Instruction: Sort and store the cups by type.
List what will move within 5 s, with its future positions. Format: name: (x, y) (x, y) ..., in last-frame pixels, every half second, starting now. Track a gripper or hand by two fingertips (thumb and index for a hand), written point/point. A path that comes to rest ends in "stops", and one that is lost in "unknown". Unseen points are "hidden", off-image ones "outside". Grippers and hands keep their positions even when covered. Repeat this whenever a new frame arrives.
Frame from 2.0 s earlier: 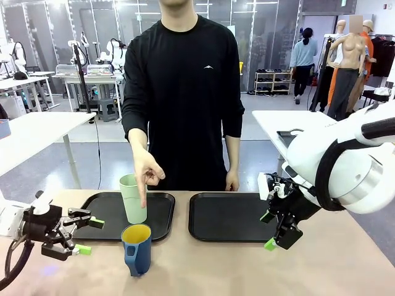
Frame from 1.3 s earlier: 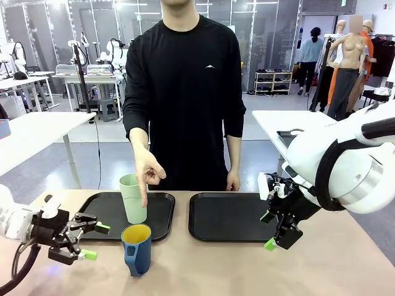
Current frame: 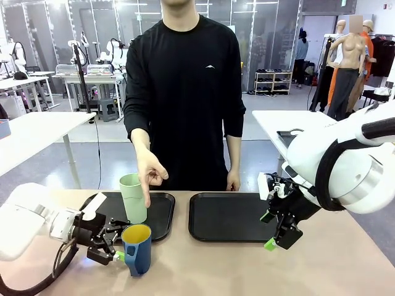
blue mug with yellow interior: (136, 249) (138, 249) (138, 249) (137, 249) (136, 247) (134, 238) (134, 237) (143, 240) (176, 221) (203, 208) (216, 205)
left gripper: (130, 259)/(139, 231) (136, 260)/(145, 234) (138, 261)/(148, 238) (139, 262)/(151, 242) (139, 259)/(152, 241) (139, 251)/(151, 233) (139, 250)/(151, 232) (149, 253)/(159, 234) (183, 234)/(188, 220) (208, 219)/(211, 208) (222, 215)/(222, 203)
hand on the left: (167, 178)/(147, 206) (166, 177)/(147, 206) (161, 179)/(147, 200) (153, 183)/(146, 192) (148, 185)/(145, 188) stops

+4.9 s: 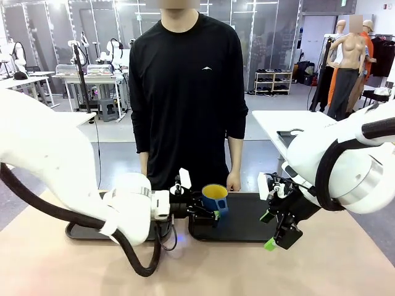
blue mug with yellow interior: (214, 205) (223, 208) (223, 210) stops
left gripper: (220, 215)/(220, 203) (230, 217)/(226, 205) (230, 219)/(226, 207) (229, 220)/(226, 207) (228, 226)/(223, 207) (228, 225)/(221, 204) (226, 224)/(219, 204) (224, 223)/(217, 203) (219, 226)/(210, 206) (212, 231)/(201, 212) (211, 232)/(200, 213)
hand on the right: (228, 190)/(235, 191) (226, 189)/(233, 191) (225, 190)/(233, 191) (225, 190)/(232, 191) (224, 190)/(231, 191) (223, 190)/(231, 191) (223, 190)/(230, 191) (222, 190)/(230, 191) (222, 190)/(229, 191) stops

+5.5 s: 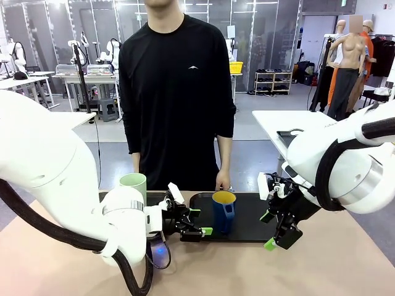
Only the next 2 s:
left gripper: (212, 231)/(200, 213) (209, 231)/(197, 213) (203, 235)/(191, 217) (199, 244)/(186, 225) (199, 244)/(186, 226)

